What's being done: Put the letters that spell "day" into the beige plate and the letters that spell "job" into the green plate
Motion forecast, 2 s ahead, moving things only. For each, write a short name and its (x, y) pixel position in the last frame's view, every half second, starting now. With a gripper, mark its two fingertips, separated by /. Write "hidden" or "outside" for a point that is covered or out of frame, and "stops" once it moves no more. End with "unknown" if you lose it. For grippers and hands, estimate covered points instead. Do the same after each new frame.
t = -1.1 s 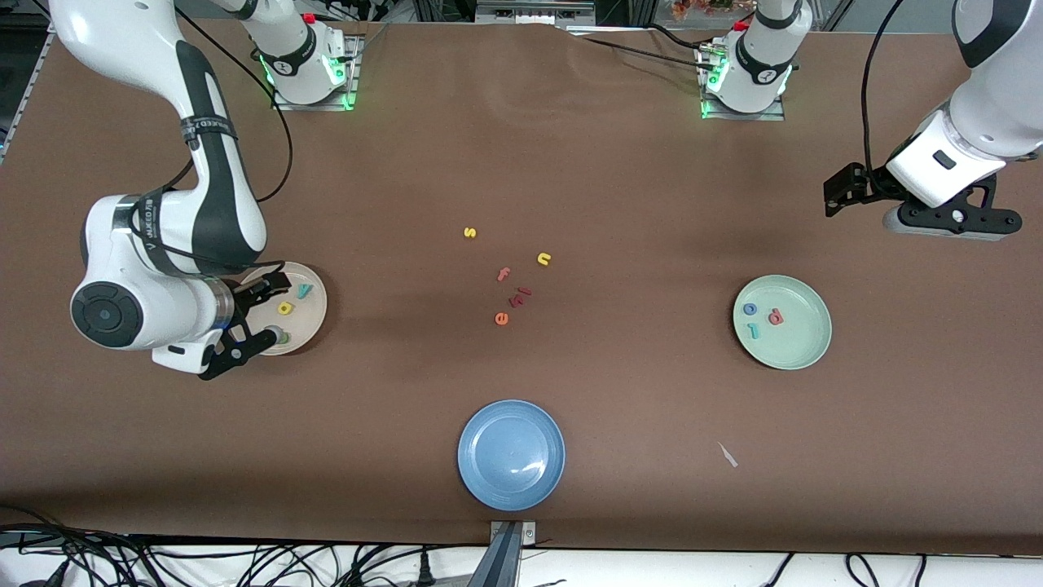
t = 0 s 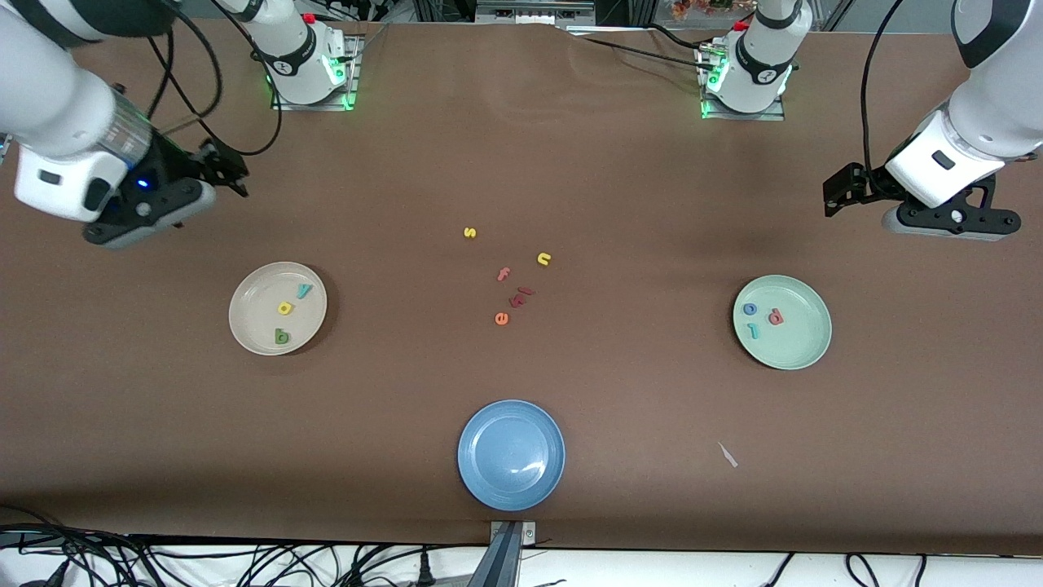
robot's right gripper: (179, 220)/(239, 192) (91, 199)/(160, 182) (84, 195)/(153, 191) (87, 198)/(150, 199) (92, 202)/(155, 203)

